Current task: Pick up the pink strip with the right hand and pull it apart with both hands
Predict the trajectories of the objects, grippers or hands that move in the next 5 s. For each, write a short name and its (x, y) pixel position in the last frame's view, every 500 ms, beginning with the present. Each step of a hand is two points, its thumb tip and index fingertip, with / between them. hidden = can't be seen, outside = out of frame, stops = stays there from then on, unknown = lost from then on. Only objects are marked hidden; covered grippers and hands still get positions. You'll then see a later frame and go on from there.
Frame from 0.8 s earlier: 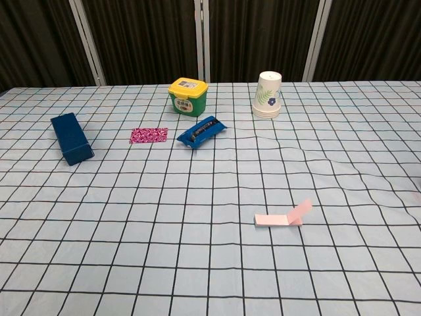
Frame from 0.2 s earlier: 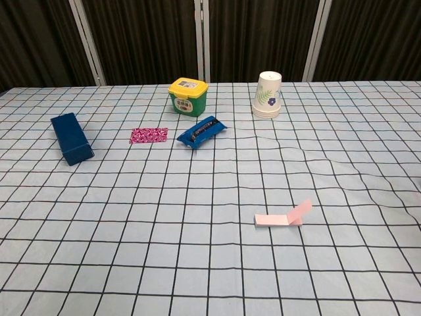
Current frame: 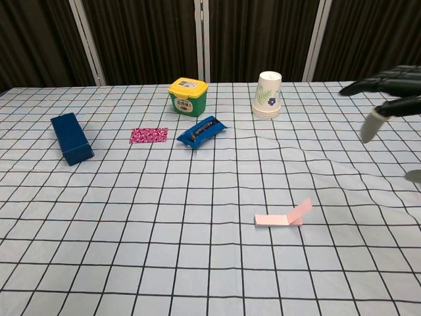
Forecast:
pink paper strip: (284, 217) (284, 217) (284, 217) (284, 218) (285, 219) (288, 211) (273, 166) (243, 116) (227, 98) (216, 99) (212, 100)
light blue sticky note pad: (278, 222) (278, 222) (278, 222) (279, 222) (282, 223) (287, 215) (274, 171) (244, 125) (228, 112) (218, 115) (213, 116)
left robot hand: outside outside outside outside outside outside outside (57, 151)/(84, 107) (155, 147)/(167, 114) (186, 141)/(190, 111) (200, 139)/(200, 113)
right robot hand: (406, 176)/(364, 142) (334, 200)/(307, 188) (322, 214)/(299, 206) (314, 213)/(302, 210) (306, 209)/(304, 210) (300, 195)/(297, 196) (276, 141)/(272, 143) (243, 87)/(239, 89) (226, 70)/(222, 72) (215, 72)/(211, 74) (210, 71)/(206, 73)

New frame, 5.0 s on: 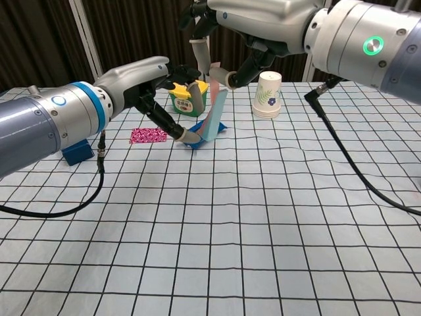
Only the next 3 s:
pink paper strip: (212, 99) (209, 101) (207, 100) (207, 97) (206, 93) (232, 82) (272, 68)
light blue sticky note pad: (213, 116) (210, 118) (209, 117) (208, 113) (203, 112) (181, 121) (155, 132)
left robot hand: (200, 139)/(201, 113) (199, 140)/(198, 117) (212, 144)/(203, 113) (209, 134)/(201, 115) (203, 129)/(195, 118) (179, 135)/(172, 126) (153, 141)/(147, 134)
right robot hand: (210, 71)/(206, 73) (208, 75)/(203, 78) (205, 75)/(200, 77) (207, 71)/(203, 73) (213, 65)/(209, 67) (239, 57)/(234, 60) (268, 55)/(263, 57)

